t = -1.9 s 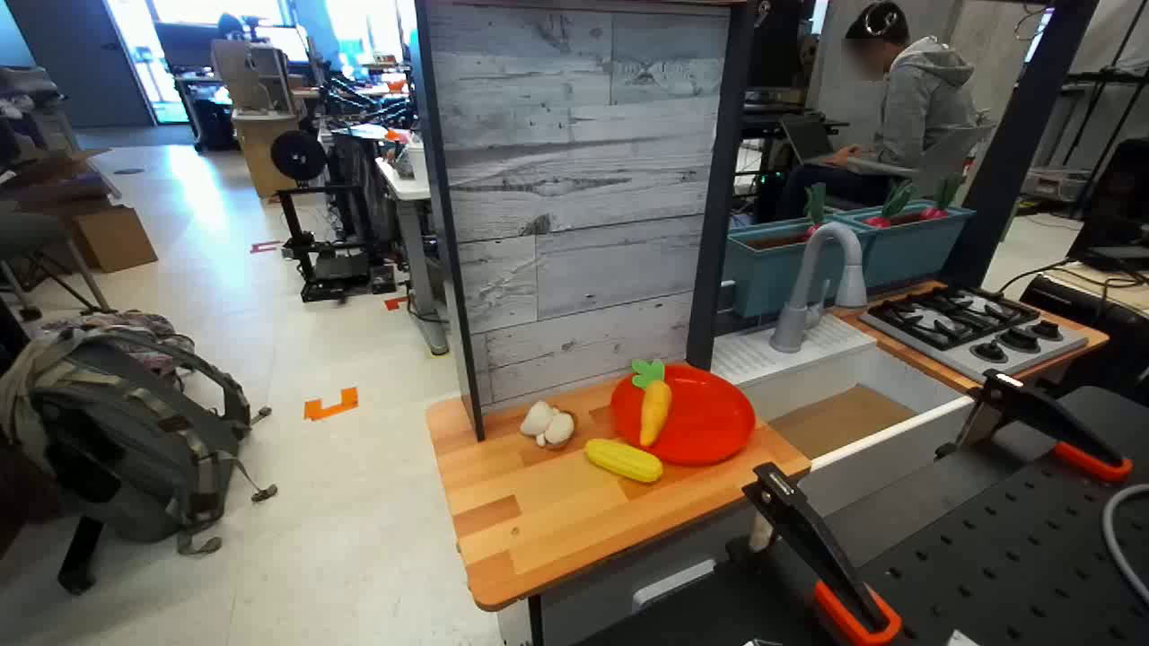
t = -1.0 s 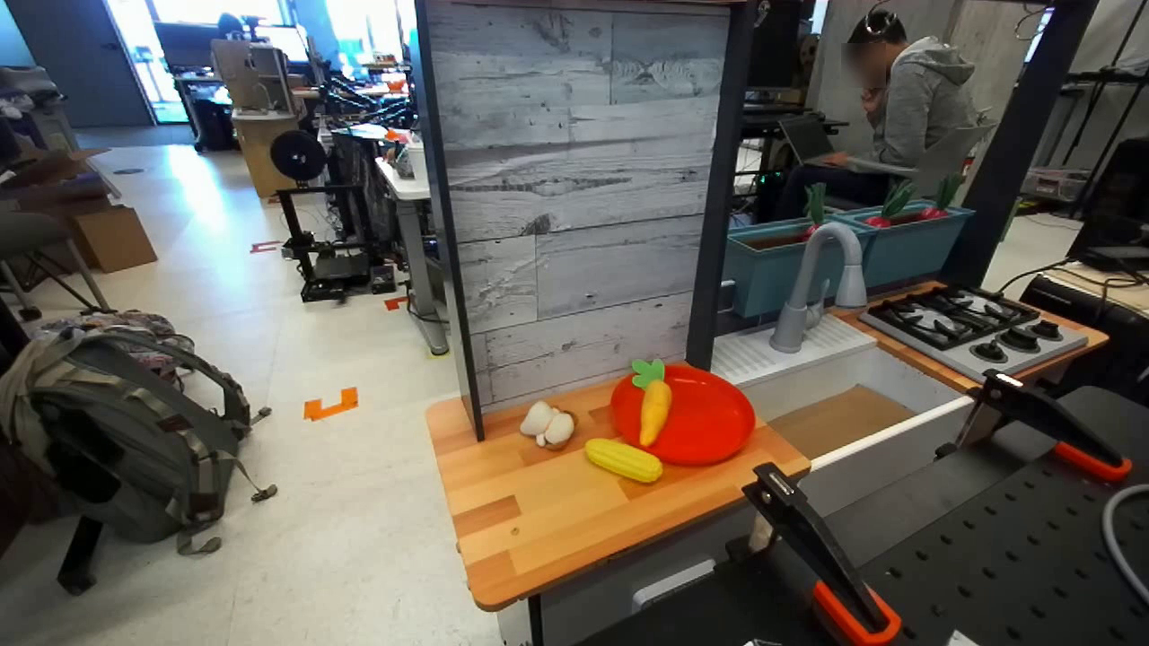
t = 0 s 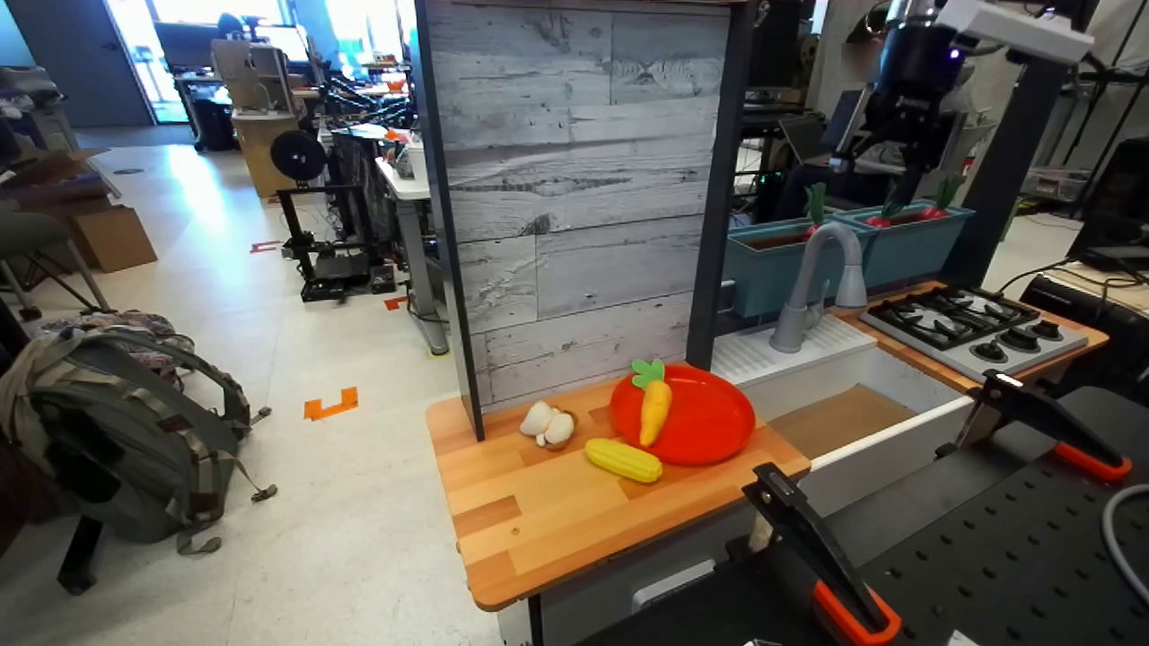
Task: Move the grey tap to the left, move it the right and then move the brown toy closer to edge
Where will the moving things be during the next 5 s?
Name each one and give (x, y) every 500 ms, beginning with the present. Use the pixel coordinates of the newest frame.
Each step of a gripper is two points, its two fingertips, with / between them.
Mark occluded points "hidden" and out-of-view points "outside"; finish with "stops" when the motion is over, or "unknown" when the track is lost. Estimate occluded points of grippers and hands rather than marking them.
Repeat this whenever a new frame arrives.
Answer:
gripper: (897, 205)/(837, 198) (872, 245)/(815, 239) (847, 262)/(810, 259) (844, 264)/(830, 264) (840, 263)/(826, 263) (824, 262)/(810, 259) (817, 261)/(801, 257) (817, 262)/(770, 248) (817, 262)/(759, 244) (826, 251)/(767, 234) (879, 201)/(811, 188)

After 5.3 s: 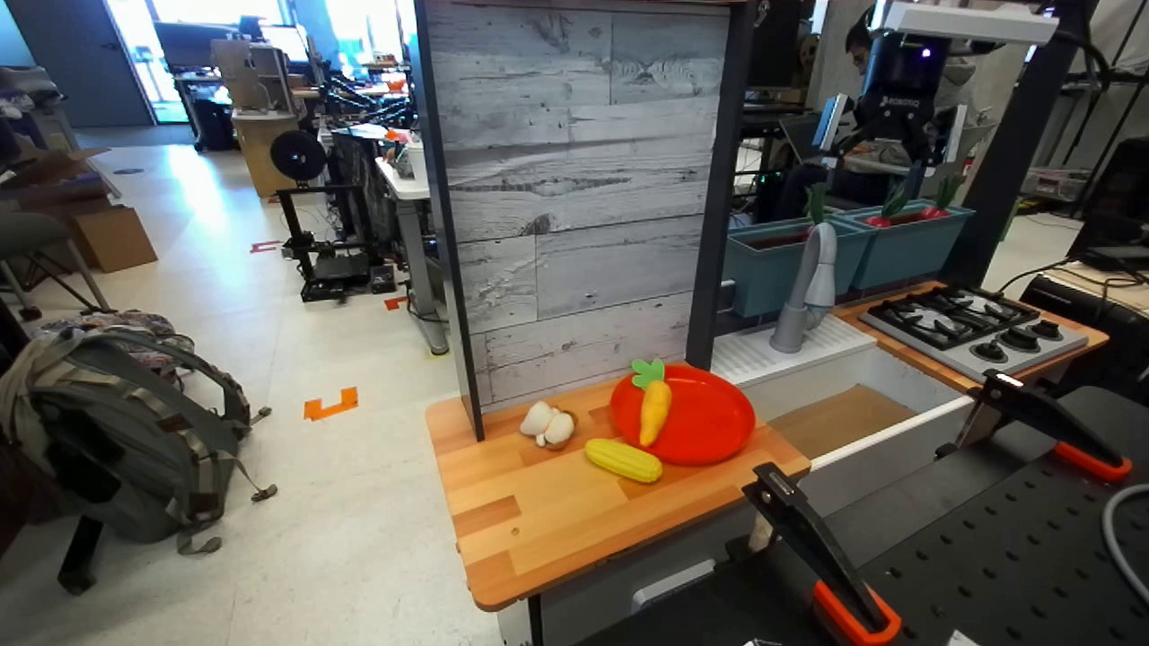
gripper: (905, 200)/(833, 193) (889, 237)/(816, 233) (865, 267)/(795, 263) (831, 270)/(790, 265) (831, 270)/(813, 268) (850, 270)/(833, 271) (862, 269)/(847, 271) (886, 261)/(850, 268) (911, 240)/(860, 255) (910, 214)/(861, 228) (852, 241)/(808, 257)

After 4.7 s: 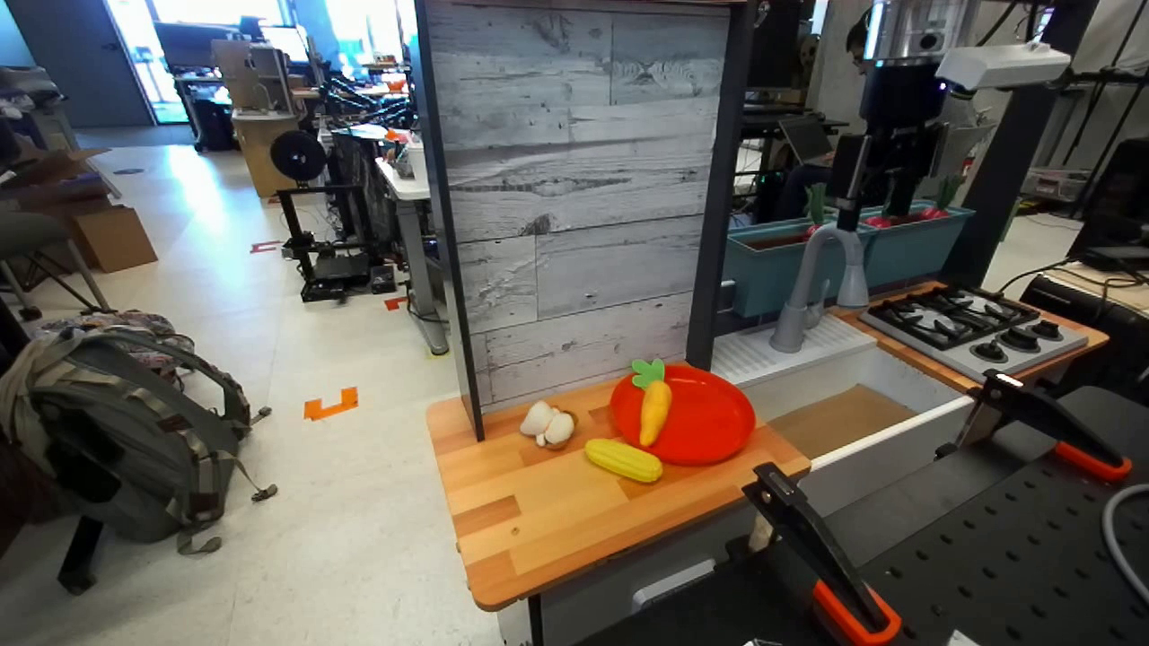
gripper: (894, 216)/(847, 230) (827, 252)/(784, 269) (742, 276)/(698, 299) (670, 318)/(624, 350) (616, 339)/(568, 373) (617, 354)/(570, 392) (617, 354)/(570, 392) (607, 370)/(557, 407) (596, 404)/(543, 440) (589, 405)/(534, 439) (571, 415)/(544, 431)

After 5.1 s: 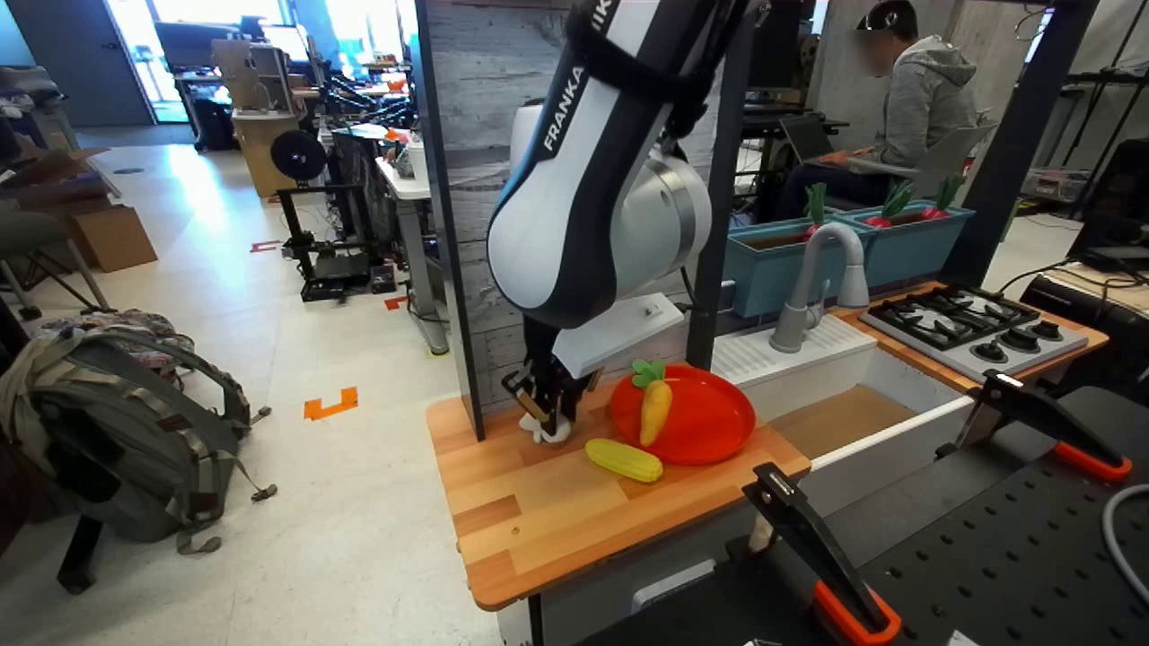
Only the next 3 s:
brown and white plush toy: (548, 422) (546, 424) (545, 427) (546, 432) (589, 484) (604, 490) (602, 490)
gripper: (566, 419)/(548, 429) (554, 419)/(550, 422) (548, 424)/(544, 426) (561, 431)/(556, 433) (605, 481)/(601, 485) (632, 474)/(618, 487) (650, 450)/(607, 490)

